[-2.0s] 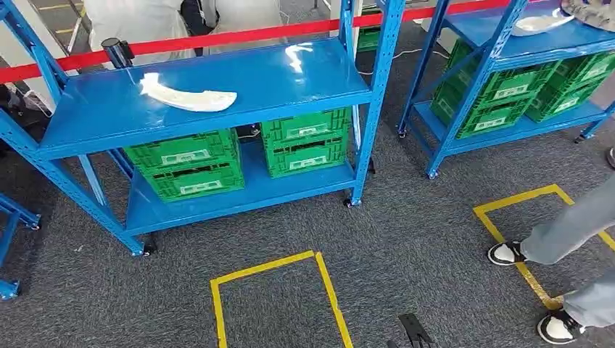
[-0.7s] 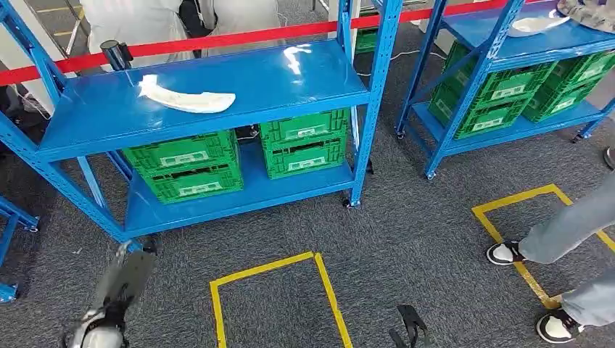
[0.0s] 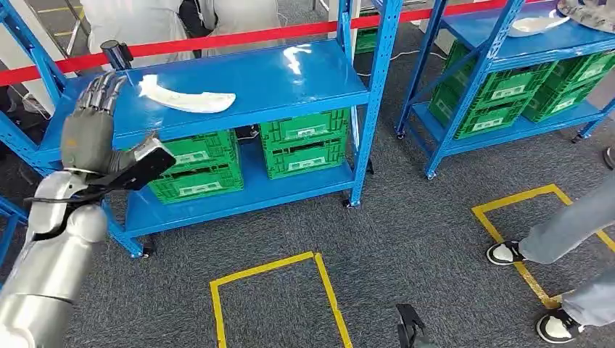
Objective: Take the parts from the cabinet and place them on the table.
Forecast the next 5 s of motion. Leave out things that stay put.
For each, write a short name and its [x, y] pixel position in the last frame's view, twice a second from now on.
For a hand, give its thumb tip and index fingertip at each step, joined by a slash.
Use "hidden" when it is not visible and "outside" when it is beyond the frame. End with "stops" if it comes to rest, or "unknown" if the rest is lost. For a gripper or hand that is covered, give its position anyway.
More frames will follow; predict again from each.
white curved plastic part: [188, 98] [188, 98] [188, 98] [190, 100] [181, 110] [180, 127] [176, 151] [181, 179] [195, 205] [201, 214] [208, 211]
left robot hand: [144, 144]/[126, 76] [178, 149]/[161, 95] [185, 160]/[170, 112] [175, 157]/[156, 113] [160, 156]/[140, 114] [150, 158]/[128, 117] [149, 157]/[125, 118] [151, 167]/[135, 128] [157, 186]/[153, 146] [175, 201]/[175, 162] [193, 211]/[193, 172]

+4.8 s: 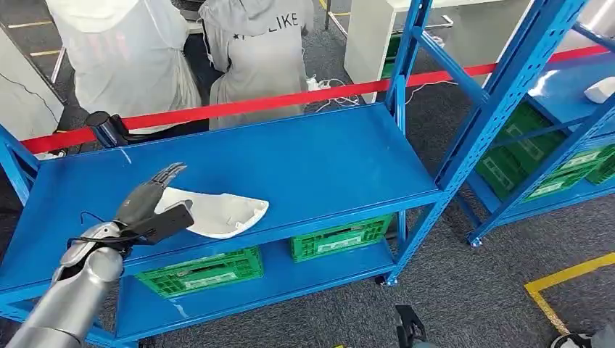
white curved plastic part: [209, 211] [206, 211] [206, 211] [206, 211] [206, 211] [206, 211] [206, 211] [204, 212] [192, 221] [172, 228] [176, 220]
left robot hand: [188, 204]/[186, 165] [200, 221]/[204, 182] [212, 228]/[214, 187] [221, 232]/[220, 188] [230, 237]/[225, 189] [236, 241]/[237, 190] [239, 245]/[238, 188] [233, 250]/[229, 202] [216, 241]/[219, 228] [205, 241]/[208, 227] [204, 229]/[204, 212]

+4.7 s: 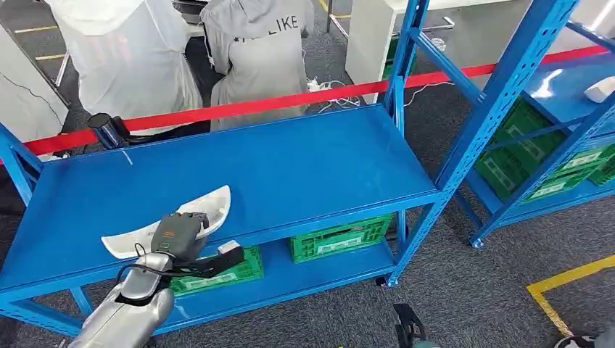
white curved plastic part: [171, 227] [180, 215] [192, 186] [172, 147] [127, 113] [120, 112] [119, 113] [111, 116] [88, 121] [80, 124] [94, 122]
left robot hand: [204, 239]/[207, 225] [204, 222]/[203, 204] [209, 200]/[202, 182] [186, 173]/[160, 156] [143, 153]/[92, 142] [137, 156]/[80, 150] [137, 158]/[79, 150] [131, 162]/[66, 157] [110, 167]/[39, 167] [102, 169]/[31, 170] [115, 167]/[46, 165]

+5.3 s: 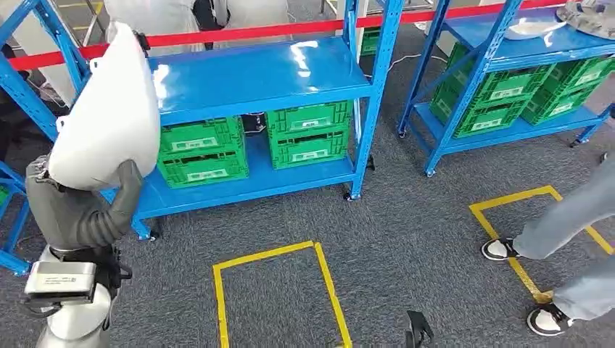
white curved plastic part: [108, 117] [114, 122] [96, 124] [86, 130] [90, 131] [93, 131] [97, 131] [104, 130] [111, 129] [111, 133] [107, 140]
left robot hand: [127, 163]/[60, 160] [132, 167]/[67, 161] [115, 167]/[48, 164] [105, 170]/[39, 168] [110, 172]/[44, 168] [113, 173]/[46, 169] [116, 174]/[50, 169] [122, 172]/[58, 168] [128, 170]/[66, 167] [128, 173]/[67, 171] [124, 178]/[64, 178]
human hand: outside [584, 67]/[580, 77] [569, 63]/[569, 72] [544, 46]/[548, 54] [525, 33]/[529, 41] [507, 27]/[512, 33] [495, 20]/[499, 26] [503, 12]/[505, 20] [561, 33]/[565, 40] outside outside

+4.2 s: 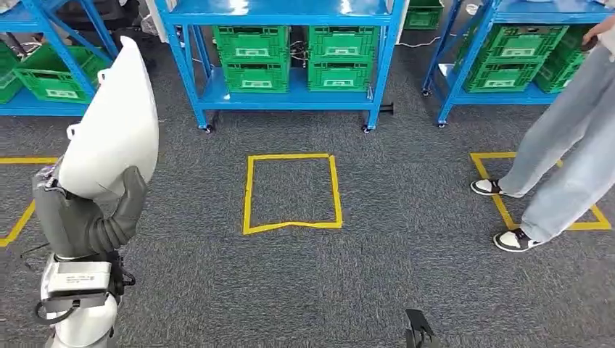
white curved plastic part: [113, 129] [109, 136] [105, 142] [101, 149] [118, 134] [123, 131] [109, 137] [115, 150] [120, 141] [131, 138] [101, 150]
left robot hand: [131, 169]/[69, 166] [127, 175]/[66, 173] [122, 181]/[63, 180] [118, 186]/[60, 187] [135, 171]/[80, 167] [139, 166]/[84, 163] [126, 175]/[69, 173] [132, 185]/[79, 182] [137, 178]/[84, 174] [146, 175]/[93, 170] [121, 185]/[65, 186]

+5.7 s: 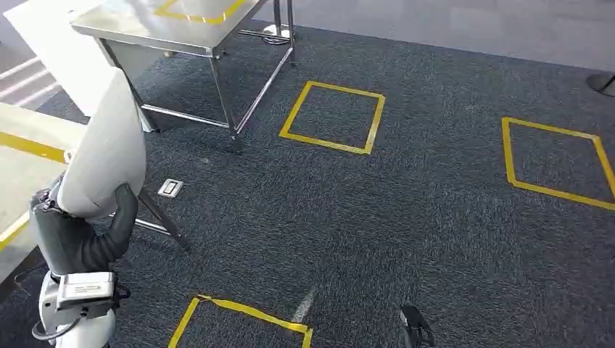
white curved plastic part: [106, 152] [122, 130] [123, 128] [116, 115] [126, 111] [136, 108] [138, 109] [139, 109] [143, 111] [145, 114] [147, 116]
left robot hand: [123, 186]/[68, 186] [138, 163]/[83, 162] [140, 163]/[87, 160] [134, 151]/[79, 151] [143, 148]/[88, 145] [153, 142]/[97, 137] [154, 142]/[100, 137] [155, 141]/[102, 137] [159, 143]/[107, 138] stops

